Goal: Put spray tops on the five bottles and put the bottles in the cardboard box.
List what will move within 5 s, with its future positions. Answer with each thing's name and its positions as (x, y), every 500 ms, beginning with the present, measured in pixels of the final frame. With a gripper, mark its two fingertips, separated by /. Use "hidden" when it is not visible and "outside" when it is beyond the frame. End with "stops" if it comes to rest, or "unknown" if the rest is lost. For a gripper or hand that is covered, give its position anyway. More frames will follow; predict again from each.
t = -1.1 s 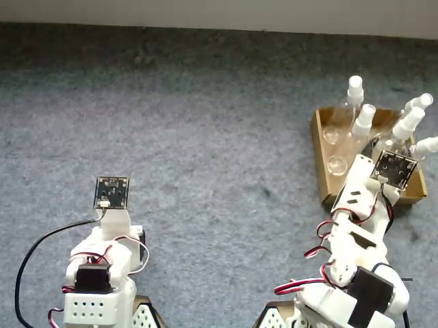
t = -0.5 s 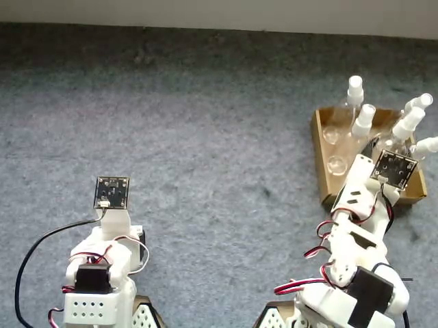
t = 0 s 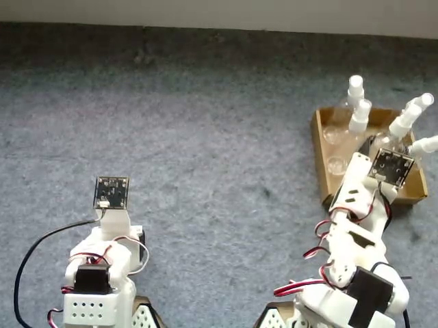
clear spray bottle: (387, 142) (384, 141) (384, 141) (383, 144) (377, 152) (370, 163) (367, 168) stops
clear spray bottle: (398, 122) (398, 122) (398, 122) (400, 120) (399, 119) (391, 126) (388, 129) stops
clear spray bottle: (403, 157) (402, 158) (401, 159) (402, 159) (404, 162) (407, 167) hidden hidden hidden (409, 169) (409, 169)
right gripper: (374, 135)/(402, 144) (372, 134)/(400, 143) (371, 134)/(401, 143) (370, 134)/(406, 144) (370, 130)/(406, 138) (374, 123)/(404, 128) (382, 117)/(404, 121) (390, 111)/(405, 114) (378, 154)/(387, 156) (345, 186)/(355, 187) (333, 213)/(340, 213)

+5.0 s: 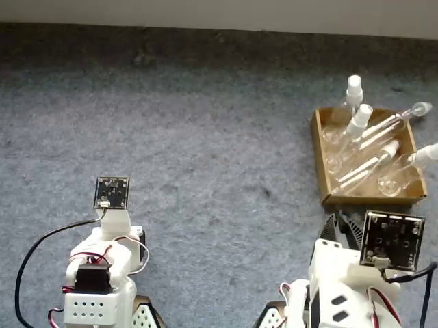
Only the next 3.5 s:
right gripper: (333, 213)/(340, 213) (312, 216)/(318, 217) (306, 207)/(313, 208) (306, 213)/(313, 213) (305, 218)/(312, 219) (306, 223)/(313, 224) (309, 223)/(316, 224) (311, 223)/(318, 224)

